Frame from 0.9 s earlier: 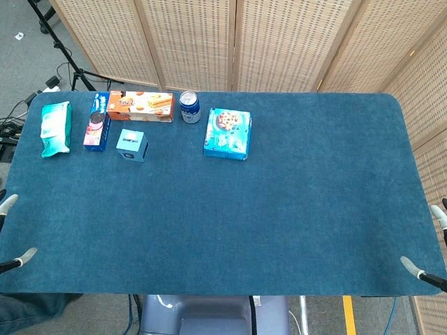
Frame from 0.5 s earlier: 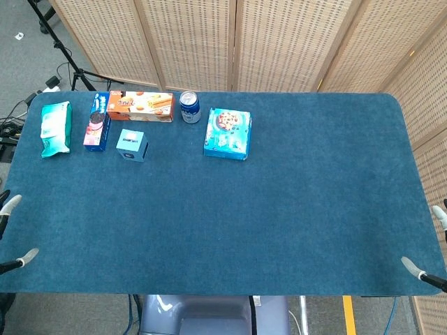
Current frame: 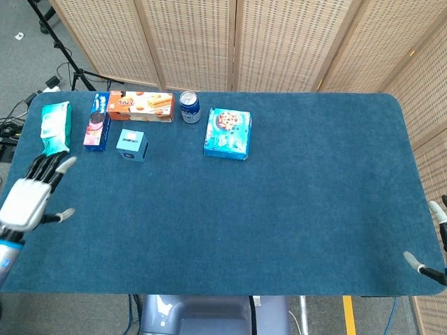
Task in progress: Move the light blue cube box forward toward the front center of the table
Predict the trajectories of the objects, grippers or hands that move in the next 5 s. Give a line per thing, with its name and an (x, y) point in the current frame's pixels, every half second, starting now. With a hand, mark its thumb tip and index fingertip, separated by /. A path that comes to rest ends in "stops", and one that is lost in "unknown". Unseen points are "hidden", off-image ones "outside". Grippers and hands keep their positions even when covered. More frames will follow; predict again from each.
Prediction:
light blue cube box: (132, 145) (132, 145) (132, 145) (131, 145) (128, 151) (121, 182) (120, 203) (123, 207) (123, 206) (130, 203) (147, 203)
left robot hand: (74, 210)/(75, 158) (105, 174)/(119, 130) (123, 162)/(137, 122) (128, 159)/(141, 124) (124, 163)/(133, 134) (117, 194)/(125, 164) (118, 217)/(127, 182) (125, 224)/(137, 180) (127, 222)/(137, 187) (136, 215)/(138, 193) (148, 214)/(148, 192)
right robot hand: (405, 253)/(430, 202) (400, 244)/(421, 195) (403, 240)/(426, 190) (404, 239)/(428, 189) (404, 240)/(429, 190) (404, 243)/(430, 192) (406, 244)/(433, 194) (409, 244)/(438, 194) stops

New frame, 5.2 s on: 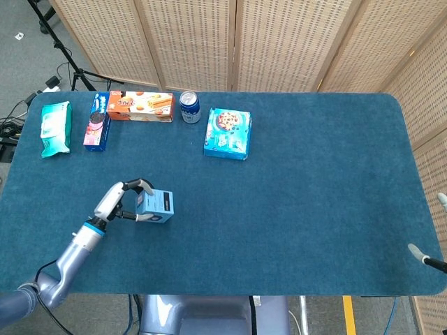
light blue cube box: (154, 206) (156, 215) (152, 214) (152, 214) (153, 214) (154, 211) (165, 201) (161, 205) (162, 214) (160, 218) (154, 218)
left robot hand: (153, 215)/(152, 194) (153, 228)/(155, 206) (140, 234)/(151, 190) (145, 232)/(163, 194) (155, 229)/(172, 196) (156, 225)/(167, 195) (164, 214)/(167, 182) (159, 216)/(161, 186) (161, 226)/(164, 197) (155, 231)/(158, 198) (139, 230)/(140, 186)

